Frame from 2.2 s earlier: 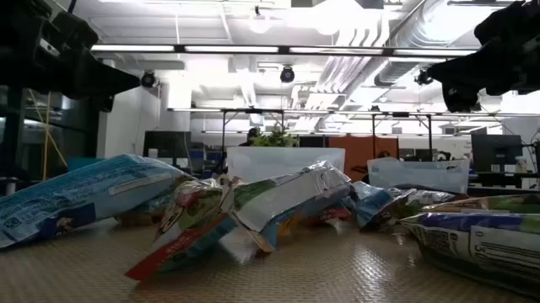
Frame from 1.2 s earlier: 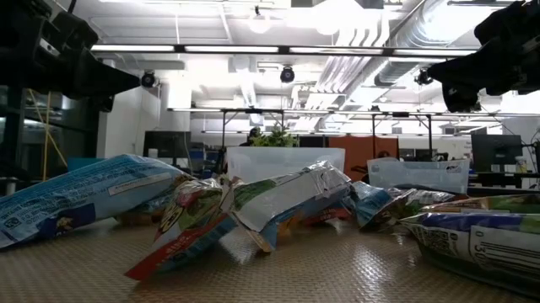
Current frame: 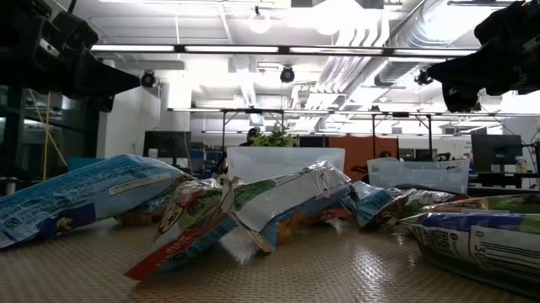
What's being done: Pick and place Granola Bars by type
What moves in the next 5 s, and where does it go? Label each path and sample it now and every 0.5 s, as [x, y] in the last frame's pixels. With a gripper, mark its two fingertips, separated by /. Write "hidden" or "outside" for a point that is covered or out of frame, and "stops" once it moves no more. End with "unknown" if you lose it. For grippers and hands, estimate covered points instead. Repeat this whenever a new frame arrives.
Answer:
robot's right gripper: [430, 74]/[430, 74] [430, 73]/[430, 73] [430, 70]/[430, 70] [430, 69]/[430, 69] [422, 65]/[422, 65] [416, 52]/[416, 52] [397, 60]/[397, 60] [365, 23]/[365, 23] [336, 82]/[336, 82] [333, 150]/[333, 150] [310, 154]/[309, 154]

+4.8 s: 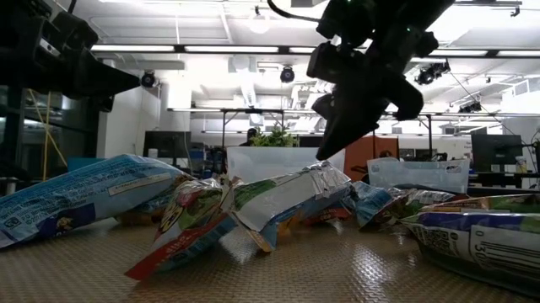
robot's right gripper: [319, 159]/[319, 159] [300, 144]/[293, 143] [271, 156]/[268, 155] [260, 171]/[258, 170] [265, 185]/[260, 182] [260, 184]/[257, 182] [258, 184]/[257, 176] [243, 177]/[246, 169] [247, 201]/[246, 183] [250, 205]/[253, 188] [252, 214]/[255, 199]

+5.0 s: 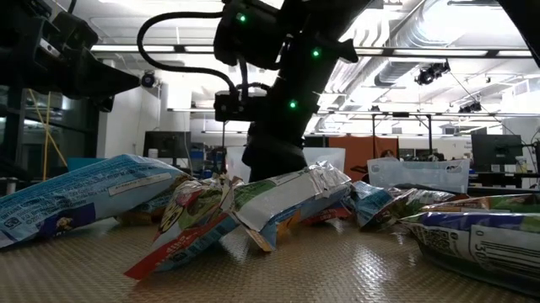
dark-wrapped granola bar: hidden hidden hidden [244, 178] [224, 129] [236, 97] [268, 99] hidden hidden hidden hidden
robot's right gripper: [252, 214]/[255, 199] [255, 218]/[256, 209] [255, 215]/[256, 211] [250, 200]/[250, 197] [215, 141]/[216, 140] [222, 68]/[223, 68] [273, 122]/[274, 121] [301, 179]/[301, 178] [277, 178]/[277, 178] [280, 179]/[281, 177] [261, 127]/[264, 127]

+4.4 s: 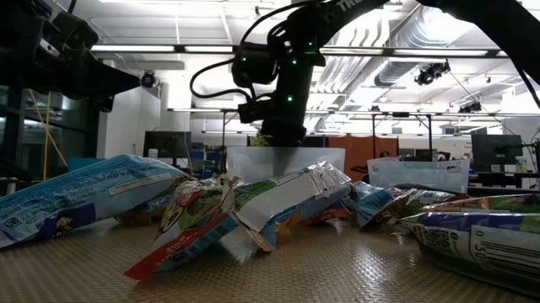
robot's right gripper: [278, 179]/[279, 177] [269, 143]/[271, 142] [235, 52]/[240, 61] outside/[263, 6] [390, 46]/[384, 71] [429, 174]/[444, 172] [425, 171]/[449, 167] [413, 171]/[442, 168] [407, 190]/[448, 183] [413, 223]/[456, 218] [415, 225]/[449, 222]

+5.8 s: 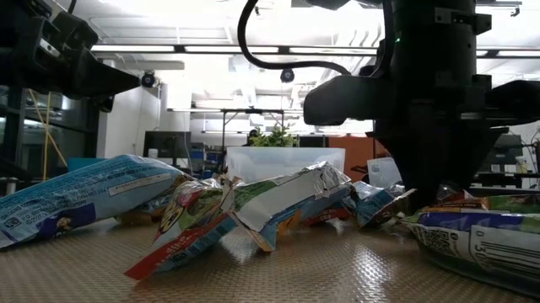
silver and green granola bar: [427, 205] hidden hidden hidden hidden hidden hidden hidden hidden hidden [337, 22]
robot's right gripper: [432, 221]/[443, 220] [413, 144]/[419, 145] outside outside outside outside outside outside outside [328, 5]/[331, 5] [332, 13]/[335, 11]

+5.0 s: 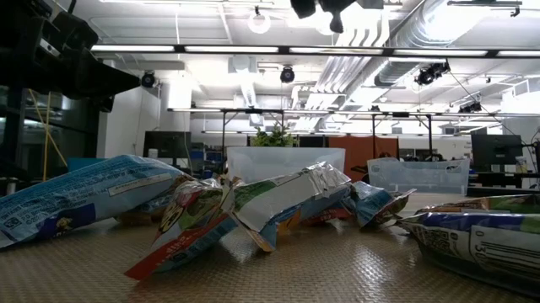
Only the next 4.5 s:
silver and green granola bar: [337, 22] [347, 27] [358, 36] [362, 39] [332, 59] [326, 104] [374, 130] [397, 141] [400, 165] [398, 181]
robot's right gripper: [332, 13]/[335, 11] [340, 22]/[343, 20] [349, 32]/[352, 29] [356, 37]/[358, 34] [329, 35]/[333, 34] [317, 121]/[321, 121] [384, 133]/[387, 131] [401, 145]/[404, 144] [399, 170]/[402, 169] [390, 171]/[400, 169]

